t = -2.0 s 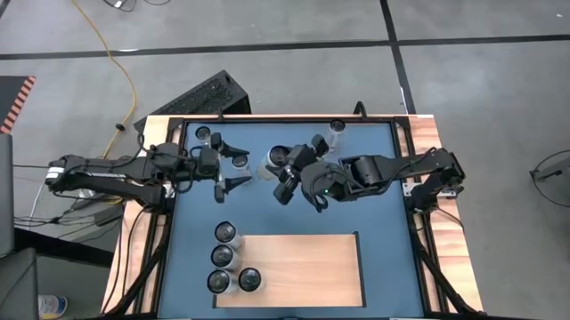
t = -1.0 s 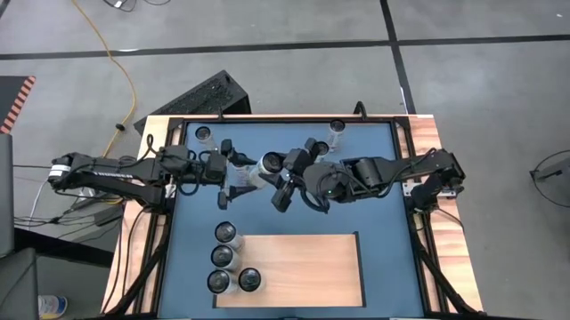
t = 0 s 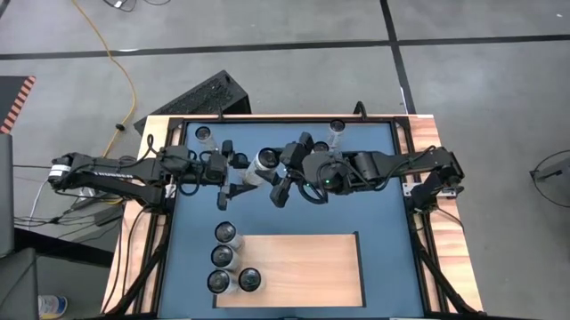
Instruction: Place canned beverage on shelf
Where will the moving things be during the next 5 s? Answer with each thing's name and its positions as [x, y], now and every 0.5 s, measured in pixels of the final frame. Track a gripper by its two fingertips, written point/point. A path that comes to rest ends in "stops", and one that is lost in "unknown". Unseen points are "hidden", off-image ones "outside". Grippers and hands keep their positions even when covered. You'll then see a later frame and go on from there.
white beverage can with dark top: [261, 167] [256, 179] [251, 186] [242, 194] [229, 202] [226, 207] [226, 212] [226, 215] [228, 218] stops
robot's left gripper: [259, 168]/[258, 185] [256, 178]/[249, 196] [247, 186]/[236, 203] [244, 185]/[232, 203] [233, 195]/[216, 212] [227, 206]/[207, 220] [227, 207]/[207, 221] [229, 208]/[210, 222] [232, 210]/[212, 224] [232, 213]/[213, 226] [235, 209]/[217, 224]
robot's right gripper: [257, 171]/[268, 153] [254, 186]/[262, 164] [251, 208]/[252, 181] [250, 211]/[247, 180] [251, 222]/[243, 189] [233, 220]/[225, 187] [238, 228]/[226, 195] stops

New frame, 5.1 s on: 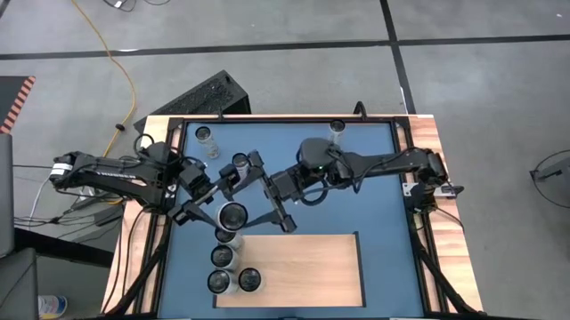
white beverage can with dark top: [231, 217] [230, 209] [234, 209] [237, 211] [237, 209] [235, 205] [234, 205] [234, 205] [234, 204] [233, 204] [249, 211]
robot's left gripper: [236, 209]/[218, 223] [238, 207]/[221, 222] [239, 208]/[222, 223] [240, 208]/[223, 223] [240, 209]/[223, 224] [242, 207]/[226, 221] [243, 207]/[226, 221] [244, 205]/[228, 220] [246, 204]/[229, 220] [251, 199]/[235, 217] [248, 191]/[233, 211]
robot's right gripper: [240, 224]/[226, 195] [237, 216]/[225, 186] [240, 215]/[227, 186] [243, 216]/[228, 189] [246, 217]/[230, 191] [235, 212]/[226, 183] [236, 220]/[228, 193] [235, 213]/[227, 187] [235, 212]/[230, 196] [232, 209]/[230, 193] [238, 206]/[239, 189]

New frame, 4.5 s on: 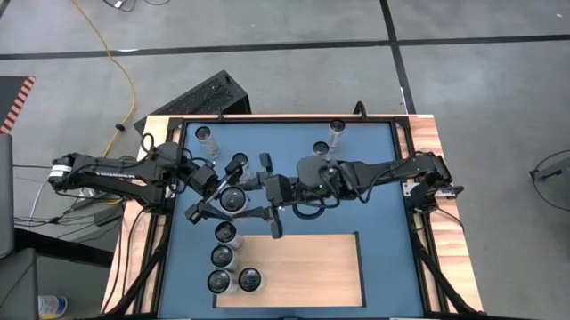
white beverage can with dark top: [233, 204] [249, 211] [265, 219] [268, 229] [262, 241] [255, 248] stops
robot's left gripper: [251, 199]/[235, 217] [248, 191]/[233, 211] [231, 179]/[217, 200] [200, 163]/[189, 185] [204, 160]/[195, 181] stops
robot's right gripper: [232, 209]/[230, 193] [238, 206]/[239, 189] [256, 207]/[260, 191] [262, 232]/[268, 219] [257, 246]/[261, 232] [249, 255]/[252, 240] [250, 257]/[253, 241] [248, 259]/[252, 241] stops

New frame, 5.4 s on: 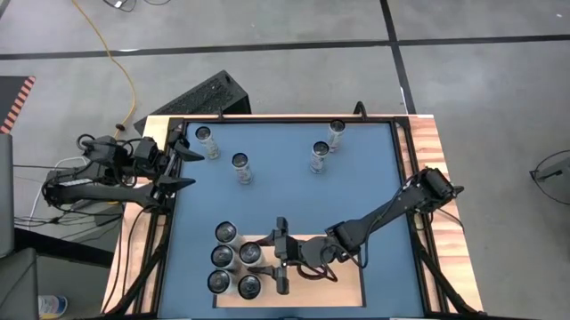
robot's left gripper: [204, 159]/[196, 180] [204, 159]/[196, 180] [204, 159]/[196, 180] [205, 159]/[196, 179] [205, 158]/[196, 179] [205, 157]/[197, 178] [205, 157]/[197, 178] [211, 145]/[211, 164] [207, 115]/[221, 128] [203, 111]/[215, 121] [201, 121]/[213, 131]
robot's right gripper: [248, 267]/[250, 246] [248, 267]/[250, 242] [254, 266]/[255, 240] [265, 269]/[266, 244] [273, 265]/[274, 245] [269, 256]/[269, 256] [264, 258]/[264, 258] [275, 233]/[276, 233] [281, 220]/[283, 203] [285, 224]/[287, 205] [286, 227]/[288, 208]

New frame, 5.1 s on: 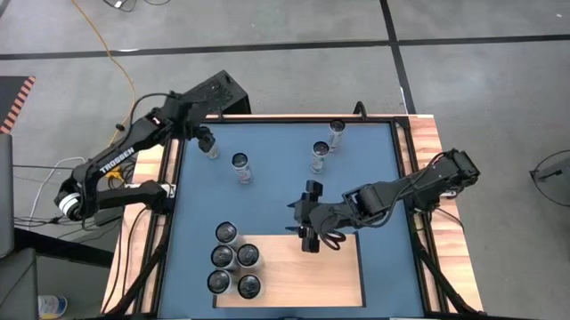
white beverage can with dark top: [208, 143] [208, 143] [208, 143] [213, 142] [216, 140] [225, 160] [235, 173] [244, 180] [246, 182] stops
robot's left gripper: [201, 123]/[212, 134] [201, 134]/[213, 143] [204, 133]/[213, 140] [209, 128]/[218, 136] [209, 129]/[212, 142] [220, 150]/[216, 167] [232, 162]/[226, 180] [244, 170]/[236, 187] [249, 173]/[241, 190] stops
robot's right gripper: [286, 227]/[288, 208] [286, 227]/[288, 208] [286, 227]/[288, 208] [286, 226]/[288, 207] [275, 210]/[277, 191] [262, 197]/[266, 177] [259, 188]/[263, 168] [260, 193]/[262, 173] [263, 191]/[266, 171] [260, 199]/[260, 179] [255, 196]/[256, 177]

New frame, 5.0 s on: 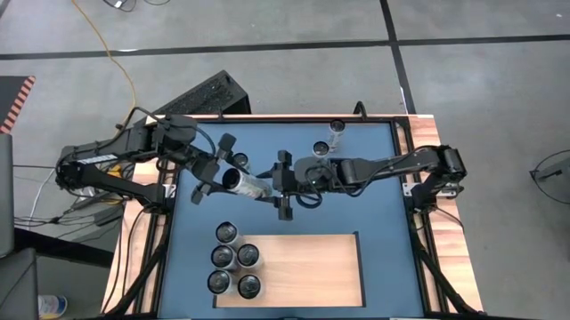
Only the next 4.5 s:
white beverage can with dark top: [247, 185] [247, 188] [249, 188] [249, 181] [250, 180] [260, 203] [267, 219] [260, 226] [257, 232] [256, 235]
robot's left gripper: [248, 176]/[239, 192] [251, 179]/[242, 195] [253, 179]/[244, 195] [257, 161]/[248, 187] [250, 150]/[244, 181] [218, 148]/[211, 181] [206, 146]/[197, 180] stops
robot's right gripper: [255, 196]/[256, 177] [255, 198]/[255, 179] [254, 195]/[254, 179] [253, 190]/[254, 177] [253, 193]/[257, 179] [263, 214]/[268, 201] [265, 231]/[269, 218] [258, 241]/[260, 228] [258, 244]/[260, 230] [258, 248]/[260, 231]

